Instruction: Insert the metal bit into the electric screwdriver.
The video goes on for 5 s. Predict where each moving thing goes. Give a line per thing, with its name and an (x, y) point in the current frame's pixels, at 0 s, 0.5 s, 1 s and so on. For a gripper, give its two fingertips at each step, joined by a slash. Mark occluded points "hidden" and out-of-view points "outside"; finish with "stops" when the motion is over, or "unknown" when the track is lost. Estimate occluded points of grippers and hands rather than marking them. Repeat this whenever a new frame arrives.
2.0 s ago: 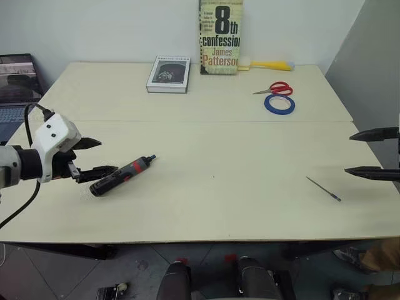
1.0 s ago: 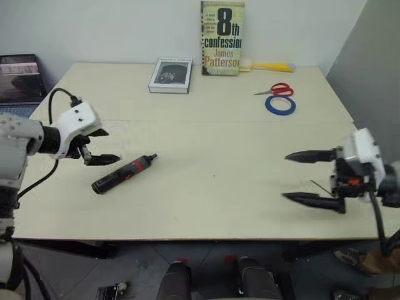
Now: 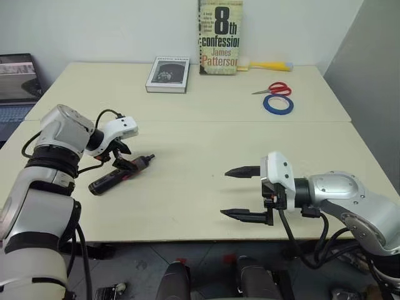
black and red electric screwdriver: (122, 176) (122, 176) (122, 176) (127, 171) (147, 153) (140, 165) (132, 178) (129, 182) (129, 181) (138, 174) (180, 142)
left gripper: (131, 154)/(138, 169) (135, 158)/(143, 174) (136, 160)/(144, 173) (141, 155)/(149, 167) (159, 136)/(167, 149) (155, 152)/(160, 166) (151, 167)/(154, 184) (152, 171)/(152, 189) (153, 171)/(154, 186) (159, 163)/(162, 176) (191, 122)/(199, 133)
right gripper: (224, 174)/(220, 211) (223, 176)/(217, 213) (223, 179)/(218, 217) (226, 181)/(220, 218) (229, 181)/(223, 219) (230, 182)/(225, 220) (232, 183)/(228, 221) (233, 184)/(229, 222) (233, 185)/(229, 223) (234, 185)/(230, 223) (237, 183)/(234, 221)

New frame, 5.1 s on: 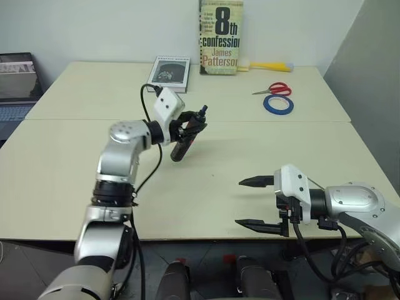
black and red electric screwdriver: (189, 135) (198, 135) (194, 137) (190, 139) (202, 140) (208, 141) (208, 141) (208, 141) (207, 141) (208, 141) (212, 142)
thin metal bit: (324, 189) hidden hidden hidden (324, 189) (330, 191) (330, 191) (330, 191) (328, 191) (318, 181) (279, 133)
left gripper: (197, 113)/(207, 124) (198, 114)/(211, 121) (192, 116)/(205, 123) (186, 119)/(199, 126) (201, 120)/(214, 127) (208, 120)/(221, 128) (208, 121)/(221, 128) (207, 121)/(220, 128) (207, 121)/(220, 128) (207, 121)/(220, 128) (211, 122)/(225, 129)
right gripper: (238, 183)/(235, 221) (251, 149)/(240, 184) (254, 135)/(242, 170) (258, 137)/(247, 173) (318, 159)/(306, 181) (339, 181)/(326, 199) (340, 182)/(326, 197) (339, 187)/(330, 197) (335, 191)/(333, 195) (324, 182)/(322, 186) (281, 138)/(279, 141)

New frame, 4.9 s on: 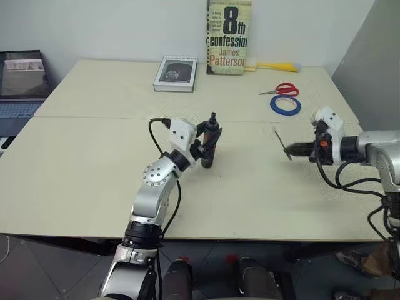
black and red electric screwdriver: (210, 141) (221, 144) (220, 145) (218, 145) (216, 146) stops
thin metal bit: (283, 145) (263, 86) (252, 68) (229, 74) (223, 78) (221, 92) (219, 94) stops
left gripper: (209, 121)/(223, 128) (220, 123)/(234, 131) (219, 124)/(233, 131) (217, 124)/(231, 131) (215, 124)/(229, 132) stops
right gripper: (286, 148)/(284, 151) (261, 96)/(260, 99) (249, 79)/(248, 82) (227, 86)/(225, 89) (221, 89)/(219, 91) (220, 100)/(217, 103) stops

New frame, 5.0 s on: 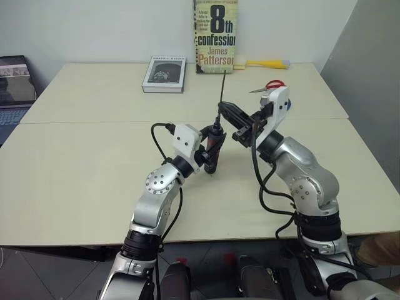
black and red electric screwdriver: (214, 146) (214, 146) (214, 146) (214, 147) (214, 148) (214, 148) (214, 148) (203, 132) (189, 121) (195, 141) (195, 148)
thin metal bit: (221, 96) (221, 96) (221, 98) (221, 99) (221, 100) (220, 103) (221, 103) (218, 91) (221, 101) (235, 142) (236, 157)
left gripper: (212, 126)/(226, 133) (212, 126)/(226, 133) (212, 126)/(226, 133) (212, 126)/(226, 134) (212, 127)/(226, 135) (212, 127)/(226, 135) (212, 127)/(226, 134) (204, 113)/(217, 122) (195, 109)/(202, 122) (205, 135)/(207, 154) (210, 141)/(214, 168)
right gripper: (220, 103)/(218, 105) (219, 104)/(217, 106) (220, 104)/(218, 107) (220, 106)/(217, 109) (220, 107)/(217, 110) (221, 109)/(208, 118) (234, 103)/(221, 116) (246, 113)/(230, 141) (264, 132)/(252, 165) (276, 143)/(264, 176) (284, 151)/(276, 185)

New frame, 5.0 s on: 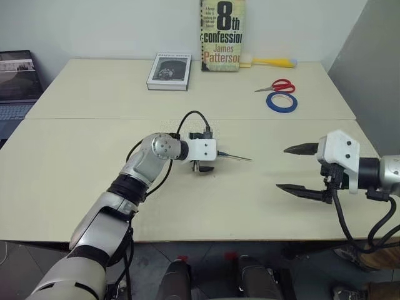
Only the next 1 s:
left gripper: (210, 141)/(214, 168) (162, 133)/(169, 162) (103, 143)/(119, 169)
right gripper: (284, 151)/(276, 185) (294, 142)/(286, 176) (322, 139)/(314, 172)

